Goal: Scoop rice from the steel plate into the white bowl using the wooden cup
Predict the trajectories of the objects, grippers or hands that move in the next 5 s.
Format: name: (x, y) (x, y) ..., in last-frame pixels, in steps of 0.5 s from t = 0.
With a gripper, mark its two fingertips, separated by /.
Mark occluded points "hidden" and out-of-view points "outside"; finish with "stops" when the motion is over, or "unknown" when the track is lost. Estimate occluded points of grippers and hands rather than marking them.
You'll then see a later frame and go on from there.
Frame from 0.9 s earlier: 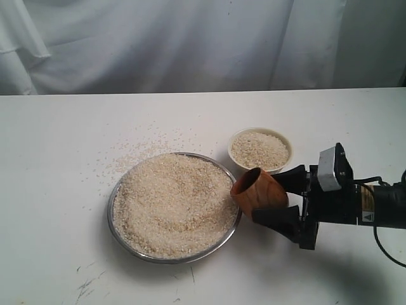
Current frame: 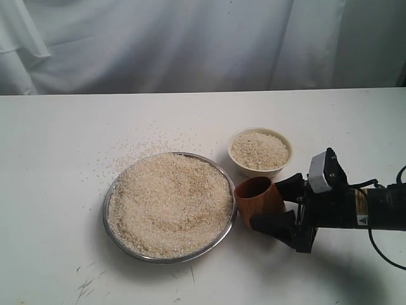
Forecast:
wooden cup: (260, 203) (261, 200) (270, 206) stops
robot's right gripper: (253, 223)/(264, 193) (253, 217)/(266, 192) (251, 217)/(267, 192) (251, 213)/(266, 188) (254, 190)/(269, 163) (276, 116)/(286, 104) (350, 81)/(350, 81) (405, 40)/(405, 40) outside stops

